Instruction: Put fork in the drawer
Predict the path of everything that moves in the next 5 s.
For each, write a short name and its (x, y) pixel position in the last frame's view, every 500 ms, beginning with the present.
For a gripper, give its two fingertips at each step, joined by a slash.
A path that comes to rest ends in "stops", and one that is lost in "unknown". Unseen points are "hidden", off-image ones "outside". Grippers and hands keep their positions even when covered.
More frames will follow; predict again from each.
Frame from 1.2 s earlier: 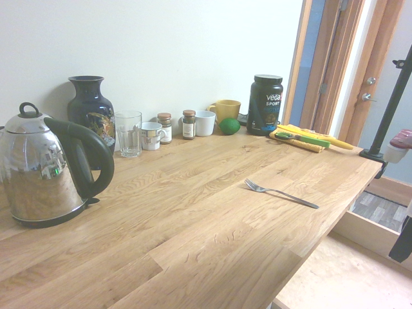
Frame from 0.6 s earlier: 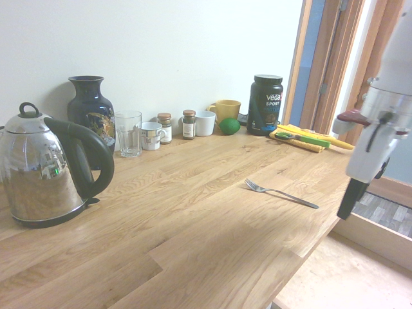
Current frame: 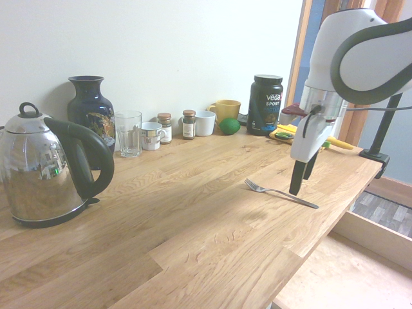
silver fork: (280, 193) (280, 193) (280, 193) (280, 193) (280, 193) (280, 193) (280, 194) (279, 191) (282, 185) (290, 181) (320, 194)
robot gripper: (293, 194)/(306, 179) (277, 191)/(291, 177) (274, 200)/(287, 185) (267, 202)/(281, 188) (268, 200)/(280, 189) (271, 197)/(278, 191) (273, 196)/(277, 192) (272, 193)/(276, 190) (274, 187)/(278, 184) (283, 182)/(287, 180) (312, 195)/(317, 194)

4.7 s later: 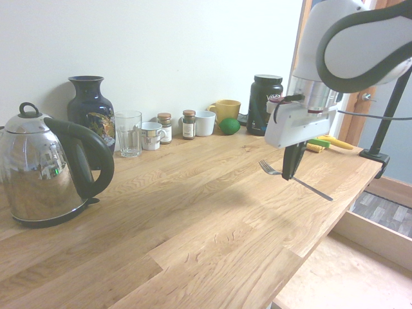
silver fork: (294, 179) (338, 205) (373, 230) (393, 254) (406, 276) (390, 294) (378, 297) (367, 296) (357, 296) (355, 300) (353, 303)
robot gripper: (286, 180)/(290, 178) (330, 206)/(335, 204) (366, 231)/(371, 228) (389, 255)/(394, 252) (403, 277)/(408, 274) (384, 295)/(388, 292) (371, 298)/(376, 295) (361, 296)/(365, 294) (352, 296)/(356, 293) (351, 299)/(358, 294) (350, 301)/(359, 295)

